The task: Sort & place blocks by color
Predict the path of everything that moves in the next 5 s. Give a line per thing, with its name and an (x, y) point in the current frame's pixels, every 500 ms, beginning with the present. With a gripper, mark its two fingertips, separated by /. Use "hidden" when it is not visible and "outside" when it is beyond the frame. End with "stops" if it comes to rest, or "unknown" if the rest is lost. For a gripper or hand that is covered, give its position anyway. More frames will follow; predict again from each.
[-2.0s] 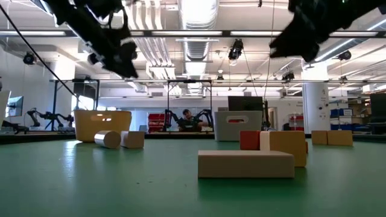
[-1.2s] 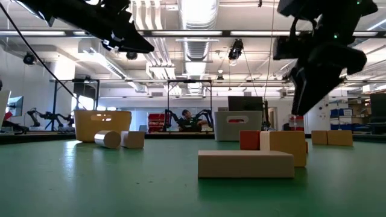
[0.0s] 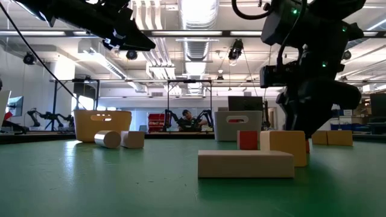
red rectangular block: hidden (280, 108) (239, 54) (225, 14) (223, 9) (220, 12) (218, 14) (217, 18) (214, 26) (172, 41) (33, 23)
robot's left gripper: (149, 47)/(154, 45) (149, 47)/(154, 45) (174, 18)/(175, 7) (200, 4)/outside outside (212, 6)/outside (217, 10)/outside (218, 14)/(219, 6) (216, 18)/(218, 11) (178, 50)/(180, 44) (50, 35)/(50, 23)
robot's right gripper: (292, 152)/(287, 149) (286, 121)/(283, 120) (232, 59)/(232, 61) (218, 4)/(217, 12) (216, 1)/(215, 9) (214, 9)/(213, 18) (210, 15)/(209, 23) (210, 18)/(209, 27) (211, 17)/(210, 30) (229, 10)/(225, 27) (230, 18)/(227, 33)

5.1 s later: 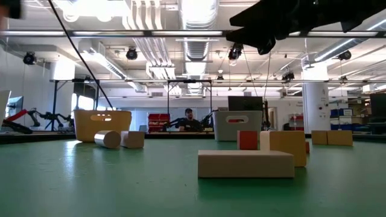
natural wood cylinder: (107, 139) (107, 139) (107, 139) (107, 139) (107, 139) (107, 139) (107, 139) (124, 125) (152, 98) (180, 67) (208, 36)
natural wood rectangular block: (132, 139) (132, 139) (132, 139) (132, 139) (132, 139) (132, 139) (135, 140) (148, 140) (161, 139) (163, 139) (164, 139)
robot's left gripper: outside outside outside (75, 63)/(74, 50) (126, 93)/(113, 91) (113, 125)/(95, 126) (120, 134)/(105, 137) (108, 143)/(99, 146) (182, 65)/(181, 64) (200, 27)/(201, 23) (215, 28)/(218, 26)
robot's right gripper: (230, 21)/(227, 35) (230, 23)/(226, 36) (230, 23)/(226, 37) (231, 29)/(228, 43) (251, 30)/(248, 43) (247, 42)/(246, 53) (246, 48)/(245, 58) (246, 47)/(245, 58) (222, 27)/(221, 36) (202, 4)/(206, 15) (200, 9)/(207, 18)

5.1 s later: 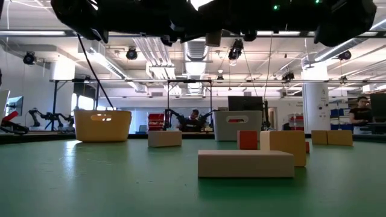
red cube: (247, 140) (247, 140) (247, 140) (247, 140) (247, 140) (247, 140) (247, 140) (247, 140) (247, 140) (247, 140) (242, 132)
natural wood cylinder: (214, 30) (220, 36) (226, 42) (230, 46) hidden hidden hidden hidden hidden hidden hidden
robot's left gripper: (216, 29)/(219, 26) (214, 28)/(218, 26) (209, 35)/(216, 32) (197, 66)/(203, 63) (182, 76)/(188, 75) (182, 73)/(190, 70) (173, 84)/(181, 78) (171, 89)/(176, 87) (170, 116)/(178, 118) (180, 88)/(184, 89) (172, 46)/(175, 41)
robot's right gripper: (201, 13)/(208, 21) (203, 19)/(208, 25) (207, 23)/(210, 27) (224, 56)/(228, 57) (232, 105)/(236, 106) (228, 94)/(235, 97) (221, 52)/(225, 57) (231, 27)/(230, 36) (237, 48)/(238, 54) (264, 99)/(260, 101) (254, 131)/(249, 130)

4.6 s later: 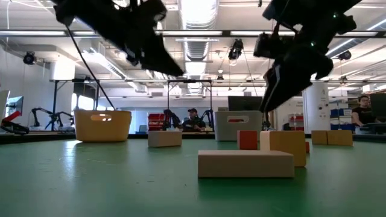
red cube: (247, 140) (241, 130) (234, 119) (227, 72) (223, 19) (219, 3) (214, 6) (213, 12) (212, 15) (213, 12) (213, 11)
robot's left gripper: (178, 75)/(182, 75) (172, 44)/(175, 41) (174, 47)/(177, 43) (186, 48)/(189, 41) (199, 19)/(202, 16) outside/(215, 2) outside outside outside/(212, 1) (203, 6)/(213, 18) (207, 6)/(215, 15)
robot's right gripper: (266, 110)/(261, 110) (251, 134)/(246, 133) (241, 136)/(239, 135) (223, 72)/(220, 75) (220, 9)/(217, 18) outside/(211, 7) (211, 0)/(209, 12) (210, 7)/(208, 19) (209, 10)/(209, 21) (211, 7)/(210, 18) (211, 6)/(210, 17)

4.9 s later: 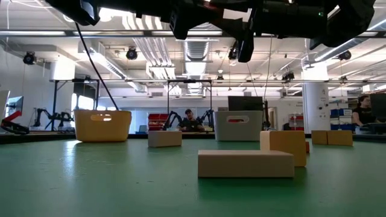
red cube: (213, 11) (213, 11) (191, 26) (88, 37) hidden hidden hidden hidden hidden hidden hidden
robot's left gripper: (207, 5)/(215, 15) (209, 9)/(213, 14) (203, 13)/(208, 14) (94, 47)/(91, 33) outside outside (81, 39)/(67, 22) (135, 53)/(122, 46) (144, 65)/(136, 61) stops
robot's right gripper: (211, 7)/(210, 18) (211, 5)/(210, 19) (219, 33)/(221, 52) (228, 34)/(231, 50) (227, 41)/(230, 56) (229, 42)/(232, 59) (232, 28)/(233, 51) (241, 62)/(248, 78) (293, 89)/(305, 96) (313, 94)/(325, 98) (309, 96)/(322, 99)

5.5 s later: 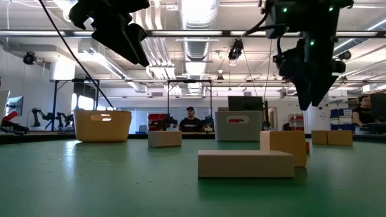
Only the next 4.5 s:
small yellow block: (320, 137) (320, 137) (319, 137) (317, 137) (317, 137) (300, 127) (233, 77) (205, 24) (194, 26) (192, 31)
robot's left gripper: (146, 64)/(138, 62) (146, 64)/(138, 62) (147, 63)/(140, 61) (148, 63)/(140, 61) (151, 61)/(143, 59) (159, 55)/(153, 52) (184, 36)/(182, 32) (188, 13)/(189, 11) (191, 20)/(194, 21) (192, 31)/(195, 34)
robot's right gripper: (304, 109)/(314, 105) (314, 133)/(319, 125) (316, 137)/(319, 130) (311, 130)/(315, 125) (311, 139)/(315, 131) (306, 136)/(309, 132) (231, 69)/(234, 74) (208, 20)/(207, 30) (198, 21)/(197, 32) (196, 27)/(195, 38)

